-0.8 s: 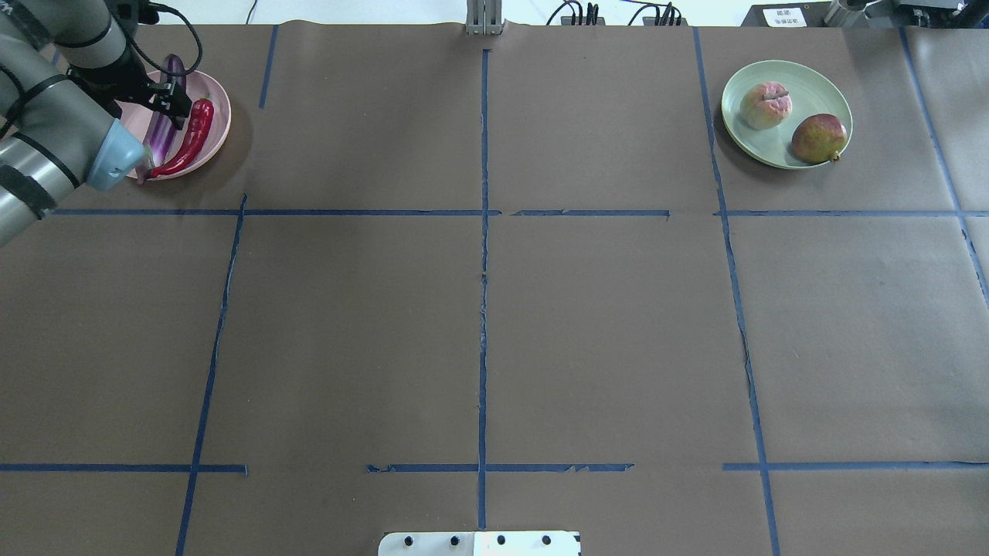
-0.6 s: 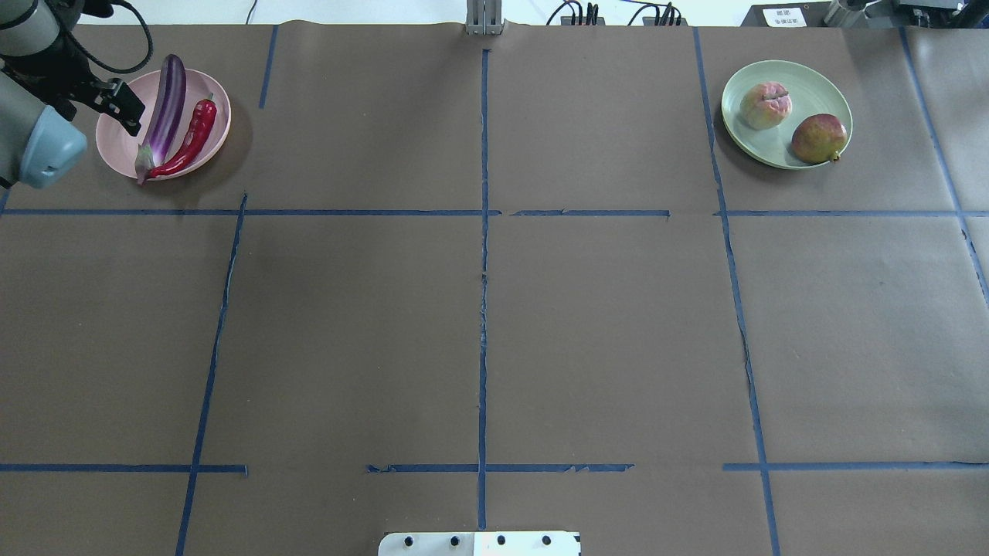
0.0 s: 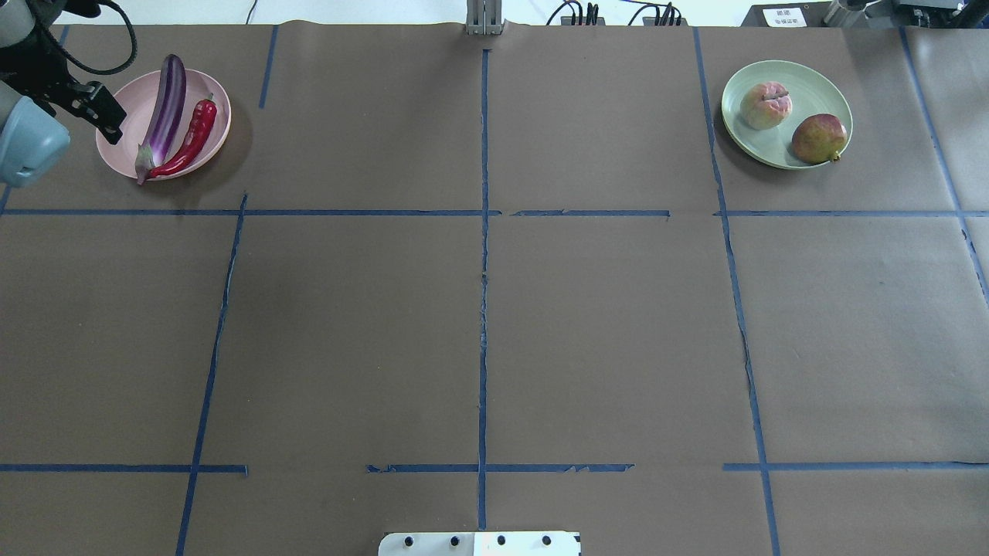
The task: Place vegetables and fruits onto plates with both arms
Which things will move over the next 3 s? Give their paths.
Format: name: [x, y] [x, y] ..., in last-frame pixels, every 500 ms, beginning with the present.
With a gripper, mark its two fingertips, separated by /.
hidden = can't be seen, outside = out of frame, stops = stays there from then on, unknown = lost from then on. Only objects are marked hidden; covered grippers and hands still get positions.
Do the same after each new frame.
robot's left gripper: [61, 123]/[121, 142] [29, 140]/[90, 158] outside outside outside stops

